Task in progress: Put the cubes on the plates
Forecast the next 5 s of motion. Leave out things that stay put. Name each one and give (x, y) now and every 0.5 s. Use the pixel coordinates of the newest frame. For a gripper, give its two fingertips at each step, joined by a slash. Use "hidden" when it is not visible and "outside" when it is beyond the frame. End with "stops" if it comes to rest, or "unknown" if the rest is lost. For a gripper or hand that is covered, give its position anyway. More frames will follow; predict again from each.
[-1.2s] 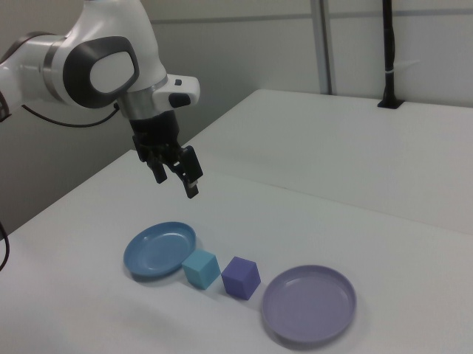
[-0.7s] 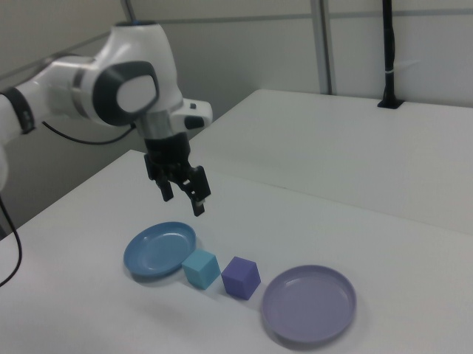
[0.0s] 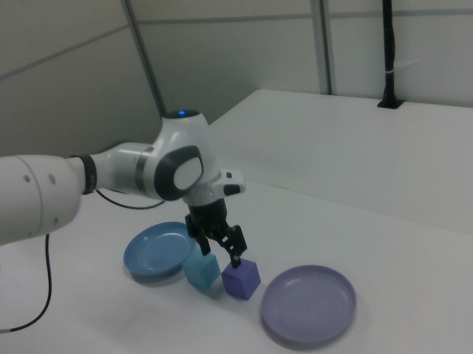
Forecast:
purple cube: (241, 278) (258, 268) (274, 258) (288, 265) (300, 284) (310, 300) stops
light blue cube: (201, 269) (201, 269) (201, 269) (201, 269) (201, 269) (201, 269) (201, 269) (204, 269) (193, 263) (172, 253) (159, 247)
gripper: (237, 267)/(209, 256) (256, 284)/(230, 275) (265, 255)/(247, 247) (320, 291)/(300, 279) (315, 282)/(285, 265) (237, 252)/(207, 242) (217, 262)/(188, 254) (215, 271)/(188, 264) (212, 248)/(194, 243) (168, 233)/(152, 230) (169, 247)/(151, 243)

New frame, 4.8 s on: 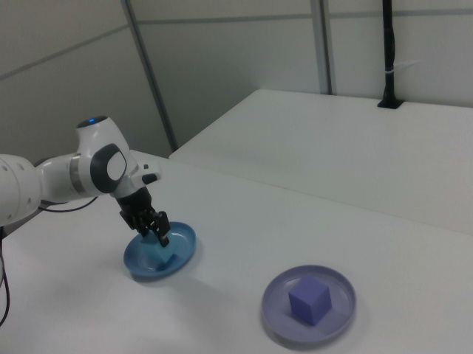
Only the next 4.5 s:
gripper: (165, 244)/(151, 241) (166, 218)/(145, 208) (174, 195)/(151, 183) (178, 192)/(155, 177) (191, 191)/(166, 175) (193, 189)/(168, 173) (196, 187)/(170, 172) (197, 187)/(171, 172) (206, 189)/(181, 173) (208, 190)/(183, 173)

